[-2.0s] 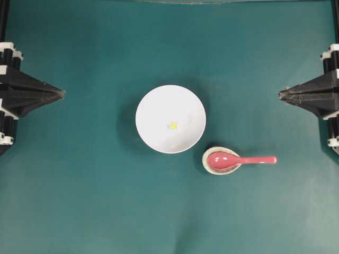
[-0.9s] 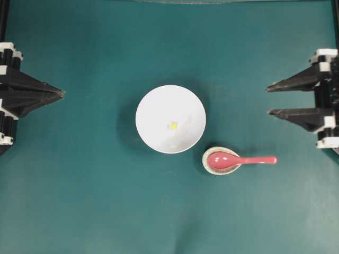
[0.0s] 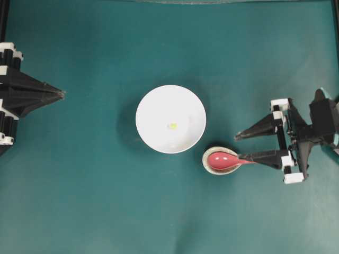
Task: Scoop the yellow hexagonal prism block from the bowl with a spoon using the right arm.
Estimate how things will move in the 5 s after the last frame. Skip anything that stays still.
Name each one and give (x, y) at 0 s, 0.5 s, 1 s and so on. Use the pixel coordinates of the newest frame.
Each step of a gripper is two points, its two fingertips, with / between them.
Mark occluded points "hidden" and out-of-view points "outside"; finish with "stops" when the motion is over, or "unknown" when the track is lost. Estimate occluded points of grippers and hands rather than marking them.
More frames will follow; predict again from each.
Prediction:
red spoon: (238, 160) (238, 160) (238, 160) (238, 160) (238, 160) (238, 161) (238, 161) (236, 162) (230, 154) (220, 135) (210, 124)
robot's right gripper: (244, 165)/(238, 132) (246, 175)/(242, 144) (248, 174)/(245, 147) (251, 173)/(248, 146) (252, 173)/(250, 147) (255, 175)/(251, 149) (254, 171)/(251, 153) (252, 173)/(250, 155) (246, 164)/(243, 145) (232, 141)/(232, 122) (227, 121)/(227, 102)

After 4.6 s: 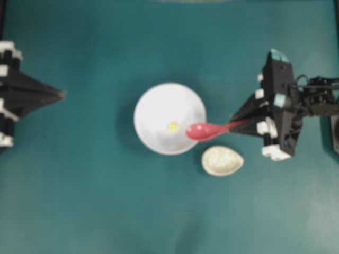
red spoon: (217, 130) (207, 121) (199, 116) (195, 117) (196, 118) (193, 119) (184, 117) (173, 113) (166, 110) (165, 108) (172, 99)
yellow hexagonal block: (173, 126) (173, 126) (173, 126) (173, 126) (173, 126) (170, 125) (162, 122) (151, 119) (144, 115) (143, 112) (150, 101)
robot's right gripper: (232, 136)/(231, 117) (223, 118)/(224, 99) (207, 121)/(207, 104) (204, 120)/(205, 103) (204, 122)/(205, 105) (203, 124)/(204, 107) (192, 122)/(193, 105) (177, 118)/(178, 101) (168, 114)/(169, 97) (170, 113)/(170, 95) (177, 106)/(178, 88)

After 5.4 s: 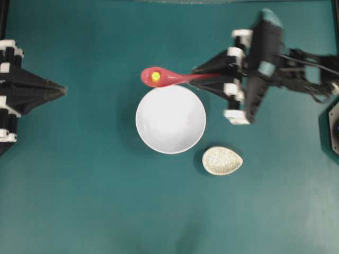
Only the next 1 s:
red spoon: (177, 78) (185, 76) (187, 82)
yellow hexagonal block: (156, 76) (166, 74) (169, 81)
robot's right gripper: (192, 89)/(195, 68) (201, 87)/(204, 66) (202, 93)/(205, 73)

